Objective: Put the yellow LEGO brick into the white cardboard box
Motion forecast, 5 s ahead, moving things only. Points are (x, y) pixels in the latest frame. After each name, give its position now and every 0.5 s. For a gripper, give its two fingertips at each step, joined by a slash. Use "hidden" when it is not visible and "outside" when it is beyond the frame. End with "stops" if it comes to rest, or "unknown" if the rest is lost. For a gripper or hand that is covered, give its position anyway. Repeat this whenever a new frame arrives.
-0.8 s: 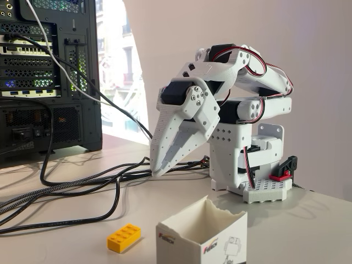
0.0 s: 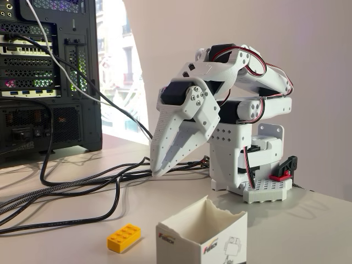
yellow LEGO brick: (124, 238) (124, 238) (124, 238) (124, 238) (124, 238) (124, 238) (124, 238) (126, 239) (127, 239) (133, 212) (148, 181)
gripper: (154, 171)/(154, 171) (152, 160)/(152, 160) (137, 151)/(137, 151) (127, 184)/(127, 184) (132, 210)/(112, 204) (142, 222)/(98, 207) (156, 243)/(114, 229) (145, 249)/(120, 240) (134, 245)/(121, 240) (132, 230)/(117, 227) (156, 186)/(138, 184)

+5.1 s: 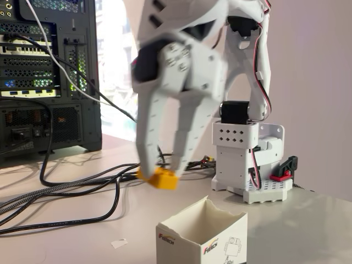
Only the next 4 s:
yellow LEGO brick: (158, 178) (195, 178) hidden hidden hidden hidden hidden hidden hidden
gripper: (169, 183)/(152, 181) (207, 185)/(194, 183) (210, 189)/(174, 186) (202, 181)/(197, 180) (167, 173)/(167, 173) (156, 174)/(156, 174) (160, 178)/(160, 178) (161, 173)/(161, 173) (160, 170)/(160, 170)

